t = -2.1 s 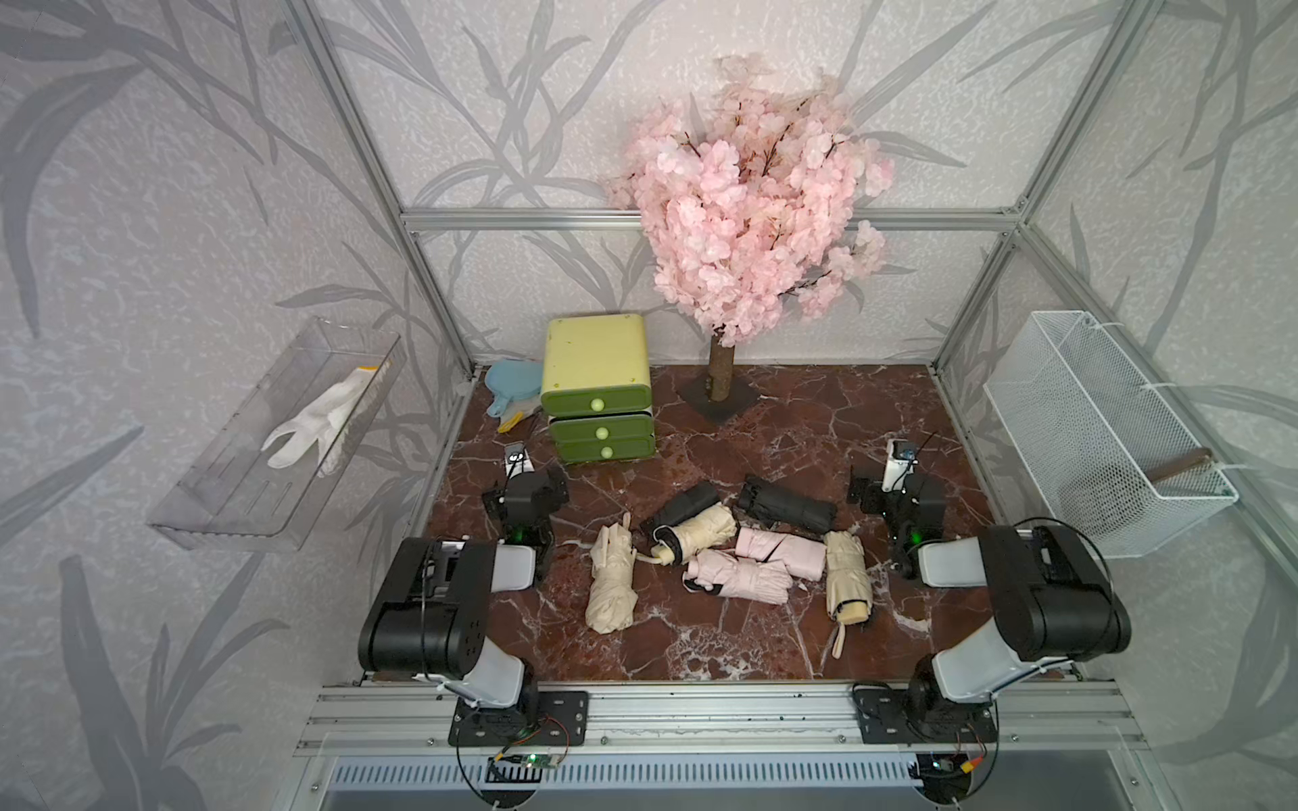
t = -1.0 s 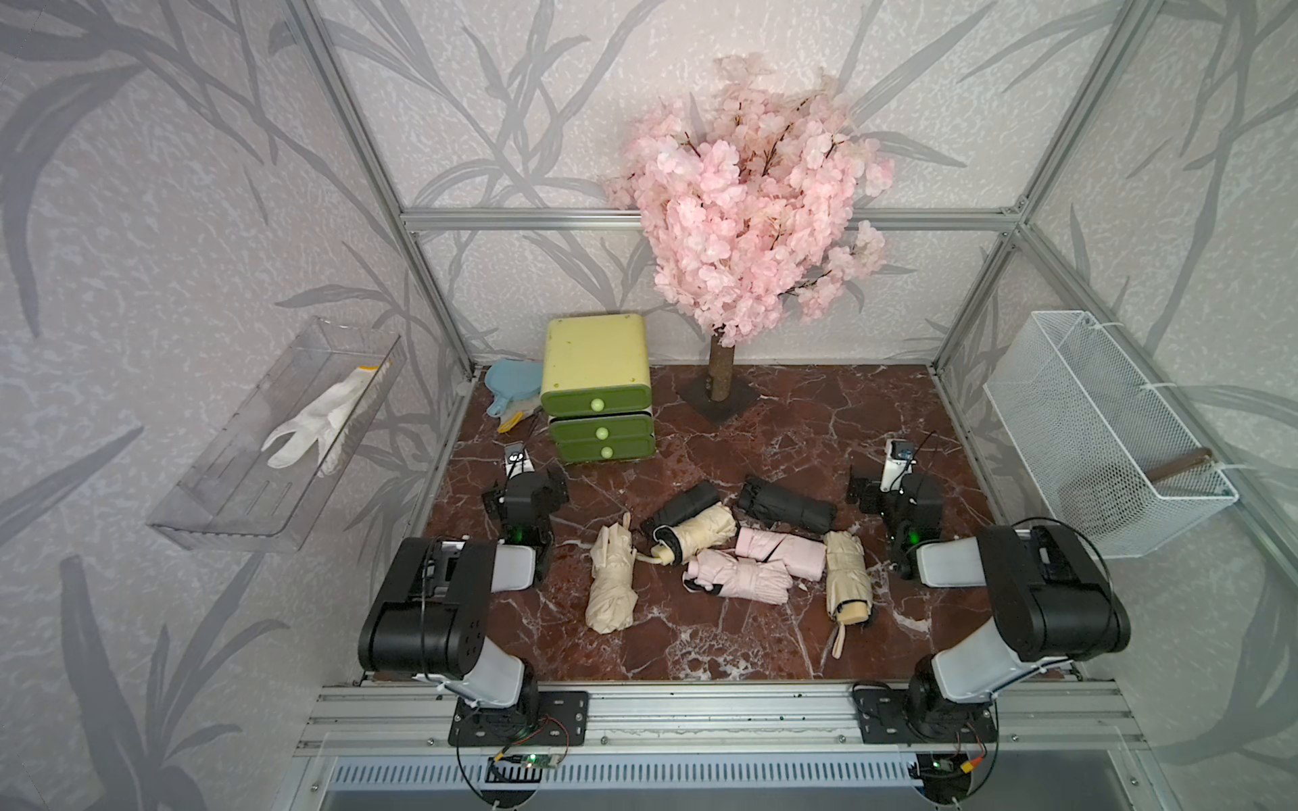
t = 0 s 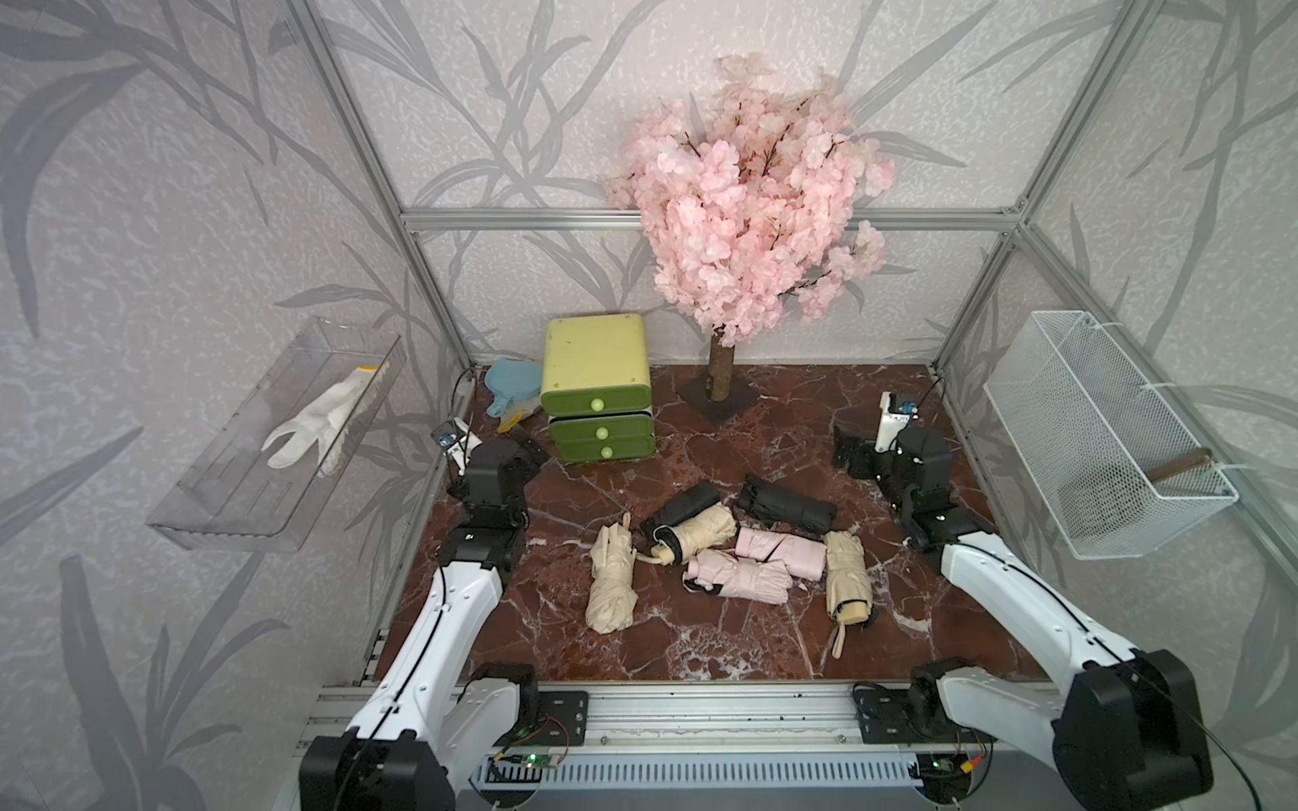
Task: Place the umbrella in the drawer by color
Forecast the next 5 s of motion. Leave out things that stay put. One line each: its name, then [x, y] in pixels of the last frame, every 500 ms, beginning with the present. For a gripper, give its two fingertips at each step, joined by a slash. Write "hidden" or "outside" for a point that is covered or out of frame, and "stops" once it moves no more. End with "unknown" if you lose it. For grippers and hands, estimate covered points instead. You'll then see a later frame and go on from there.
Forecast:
green drawer cabinet: [598, 387] [598, 387] [598, 387] [598, 387] [613, 391] [639, 400] [660, 401] stops
robot's left gripper: [472, 466]/[518, 429] [507, 397]/[549, 365] [514, 397]/[545, 371] [526, 388]/[548, 365] [558, 399]/[582, 379] [587, 412]/[611, 392] [613, 417]/[637, 398] [609, 419]/[637, 400] [588, 413]/[619, 392] stops
robot's right gripper: [835, 429]/[887, 432] [708, 428]/[752, 417] [642, 382]/[679, 383] [615, 372]/[648, 376] [637, 391]/[665, 393] [666, 395]/[695, 398] [693, 394]/[722, 398] [697, 397]/[732, 398] [709, 401]/[738, 395] [677, 423]/[697, 421] [663, 414]/[683, 412]

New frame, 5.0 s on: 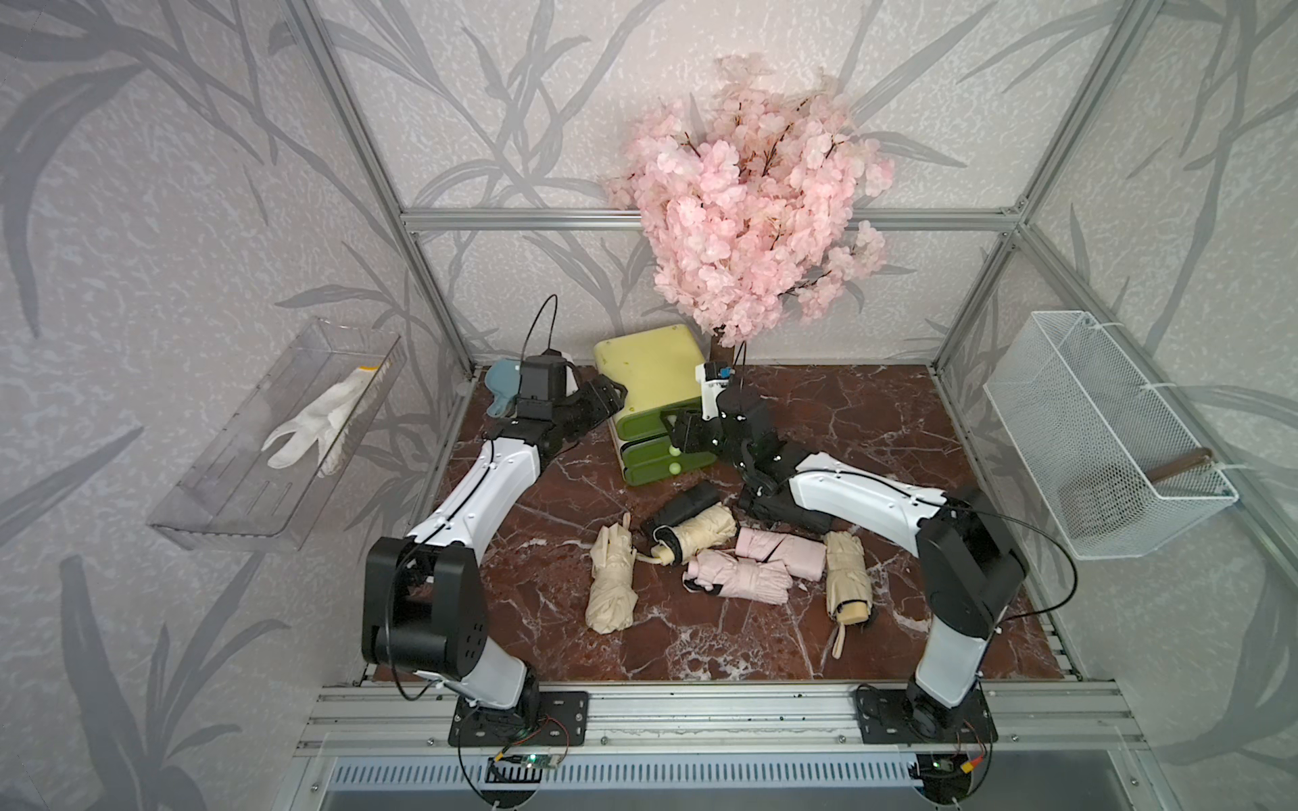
robot's left gripper: [597, 410]/[624, 390] [598, 410]/[625, 390] [598, 411]/[625, 390] [598, 411]/[625, 391] [597, 411]/[624, 391] [597, 411]/[624, 391] [596, 411]/[624, 391] [586, 413]/[617, 393] [580, 435]/[617, 420] [627, 503]/[667, 512] [641, 510]/[686, 521]
robot's right gripper: [663, 414]/[683, 412] [666, 422]/[679, 422] [671, 435]/[682, 434] [688, 460]/[699, 458] [688, 472]/[699, 470] [686, 477]/[705, 473] [687, 475]/[713, 470] [694, 478]/[721, 472] [762, 493]/[796, 490] [853, 590]/[890, 598] [832, 582]/[870, 600]

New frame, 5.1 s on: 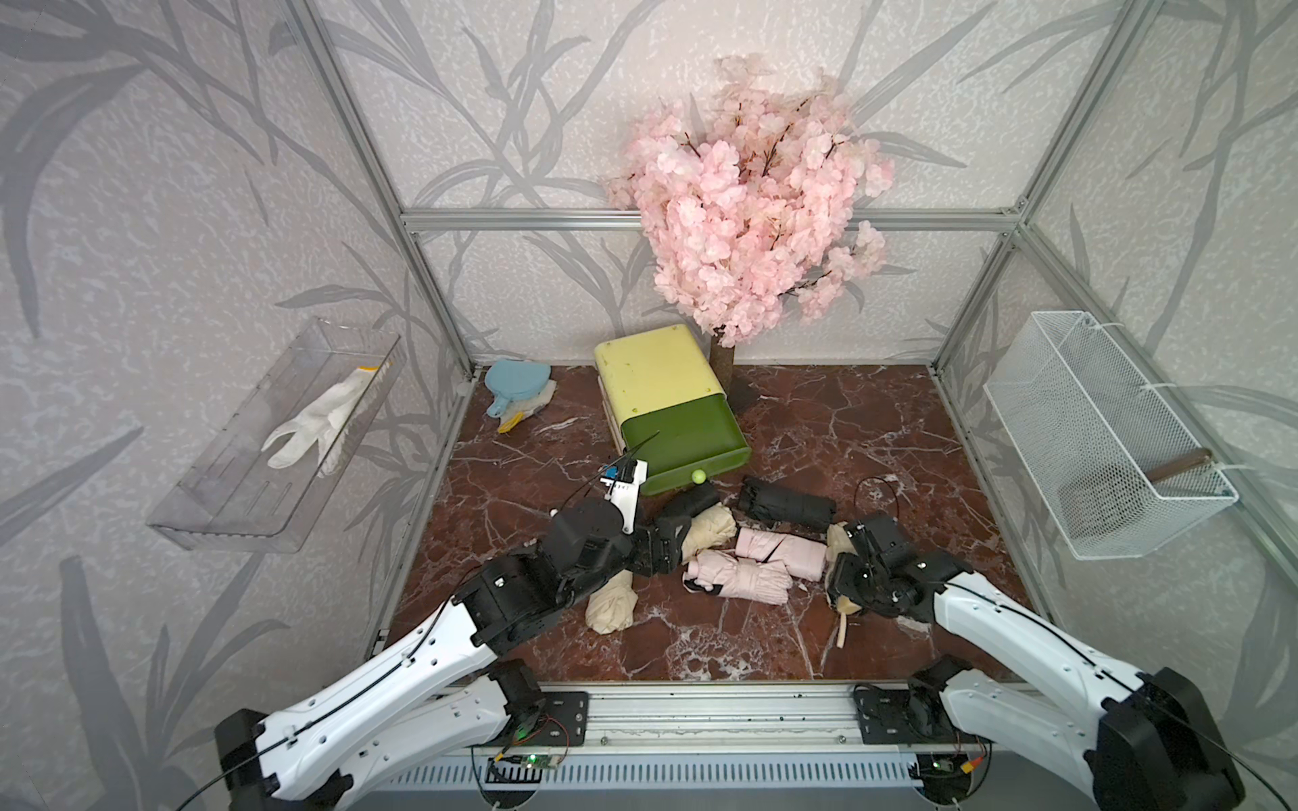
beige umbrella with strap: [846, 572] [840, 549] [785, 509] [735, 491] [722, 472] [693, 434] [698, 440] hidden hidden hidden hidden
robot's left gripper: [643, 509]/[688, 520] [661, 502]/[706, 517] [695, 475]/[745, 490] [717, 467]/[756, 478] [715, 435]/[730, 439] [696, 399]/[709, 411] [698, 411]/[705, 426] [701, 414]/[707, 429] [688, 407]/[695, 421] stops
robot's right gripper: [833, 580]/[864, 594] [873, 553]/[880, 556] [772, 533]/[776, 531] [731, 517]/[734, 514] [742, 502]/[767, 485] [762, 510]/[796, 497] [734, 514]/[766, 500] [712, 508]/[742, 493] stops

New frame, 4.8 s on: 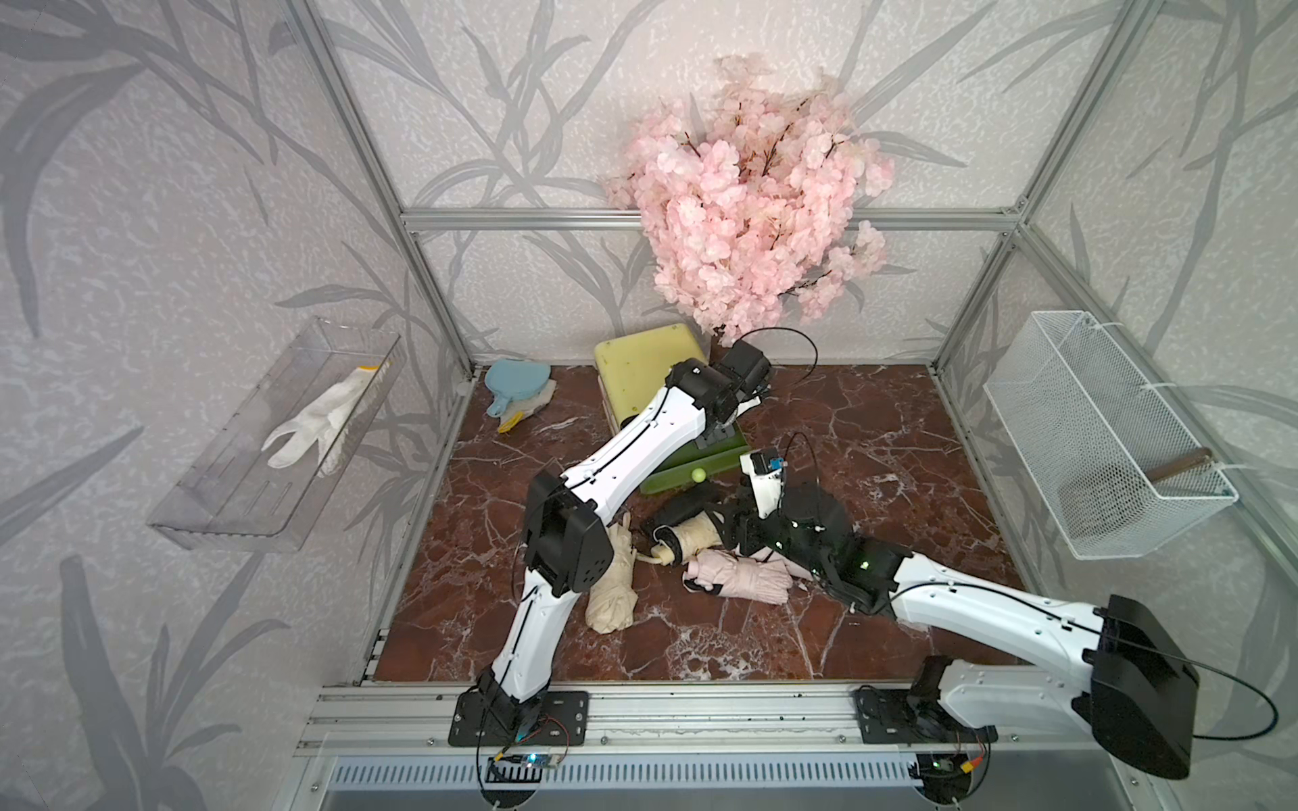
crumpled beige umbrella: [610, 576] [610, 576] [610, 576] [610, 576] [610, 576] [610, 576] [611, 575] [612, 572] [590, 540] [639, 458] [673, 417]
robot's left gripper: [689, 403]/[699, 427] [685, 396]/[698, 425] [676, 372]/[695, 404] [646, 364]/[680, 388] [539, 528]/[595, 527] [568, 574]/[620, 568] [586, 582]/[634, 576] [602, 578]/[622, 575] [579, 560]/[591, 559] [621, 444]/[634, 446] [667, 408]/[677, 414]
robot's right gripper: [706, 507]/[736, 492] [707, 509]/[737, 493] [703, 502]/[734, 486] [710, 501]/[742, 485] [717, 516]/[748, 500] [705, 507]/[734, 492] [689, 486]/[716, 473] [690, 479]/[711, 470] stops

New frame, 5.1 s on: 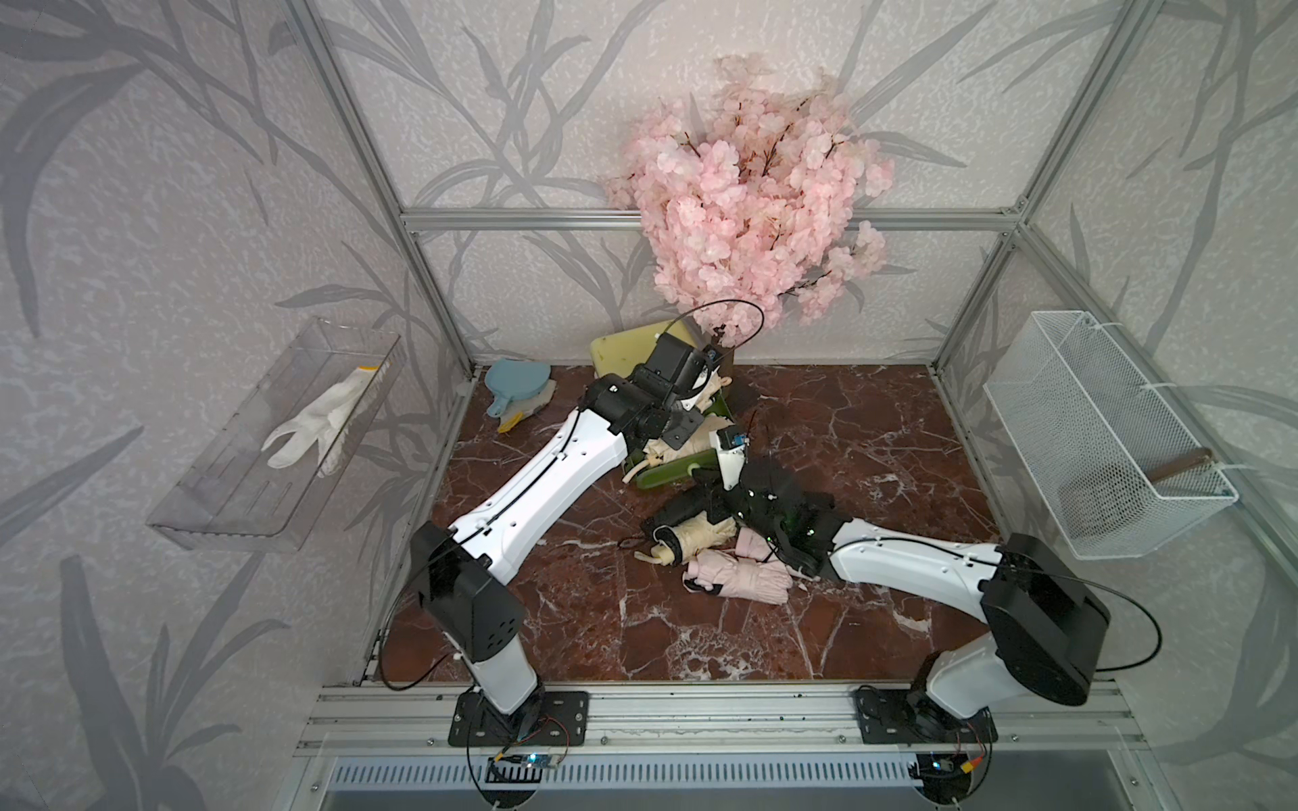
robot's left gripper: [670, 405]/[678, 412] [675, 399]/[681, 408] [661, 384]/[682, 416] [647, 353]/[681, 379] [655, 393]/[682, 405] [650, 402]/[673, 412] [648, 392]/[679, 404] [635, 370]/[671, 379] [590, 422]/[632, 425] [545, 481]/[590, 481] [536, 496]/[582, 497]
robot's right gripper: [693, 472]/[702, 468] [696, 472]/[701, 470] [694, 473]/[700, 471] [693, 474]/[699, 472] [692, 474]/[697, 471] [689, 474]/[695, 471] [688, 476]/[693, 473] [684, 480]/[701, 473] [701, 487]/[719, 475] [684, 540]/[690, 518] [694, 564]/[693, 546]

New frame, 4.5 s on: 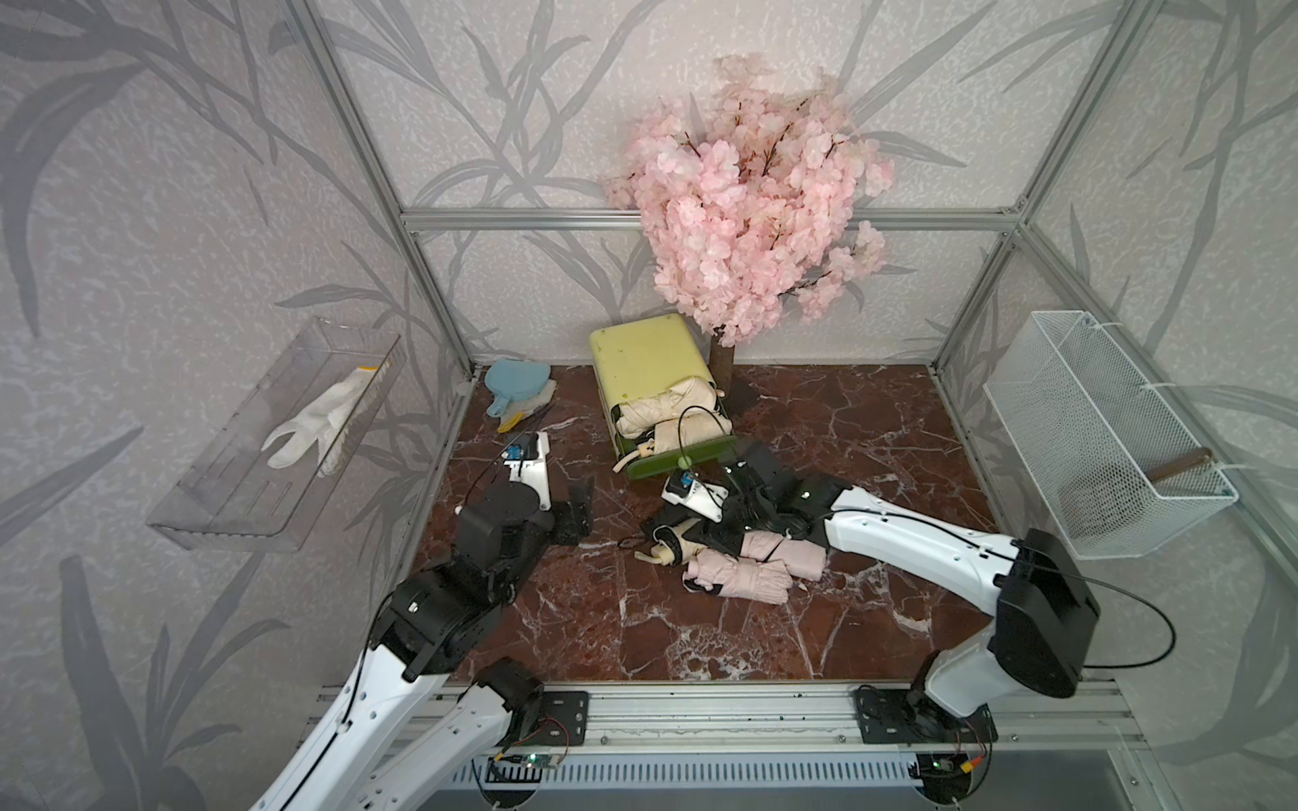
beige umbrella with black trim: [694, 535] [693, 535] [692, 535] [690, 534] [688, 533] [688, 533] [707, 523] [725, 430] [696, 425] [678, 427] [671, 429]
robot's left gripper: [546, 478]/[592, 478] [536, 496]/[582, 497] [522, 501]/[569, 500] [514, 503]/[561, 501] [514, 504]/[561, 502] [514, 504]/[561, 502] [524, 502]/[569, 497] [593, 482]/[631, 475] [615, 470]/[650, 470] [630, 468]/[667, 483] [625, 470]/[664, 489]
robot's right gripper: [684, 539]/[691, 517] [694, 563]/[694, 545] [691, 567]/[686, 545] [695, 550]/[688, 521] [693, 548]/[685, 518] [690, 541]/[682, 515] [704, 542]/[702, 528] [717, 419]/[722, 404] [688, 417]/[689, 402] [673, 423]/[671, 409] [665, 416]/[664, 402]

